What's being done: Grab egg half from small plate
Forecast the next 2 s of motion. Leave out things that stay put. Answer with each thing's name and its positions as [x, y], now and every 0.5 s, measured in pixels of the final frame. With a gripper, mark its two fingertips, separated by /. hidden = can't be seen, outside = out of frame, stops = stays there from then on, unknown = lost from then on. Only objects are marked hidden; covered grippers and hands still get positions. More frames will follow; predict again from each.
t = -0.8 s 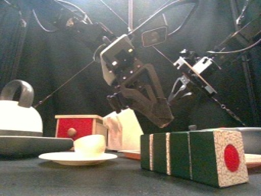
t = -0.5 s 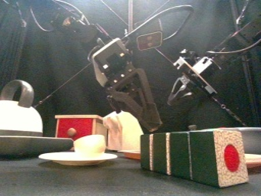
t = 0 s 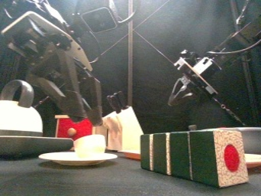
left gripper: [77, 122]/[97, 125] [73, 135]/[95, 138] [77, 143]/[97, 143] [82, 151]/[99, 148] [86, 157]/[100, 151]

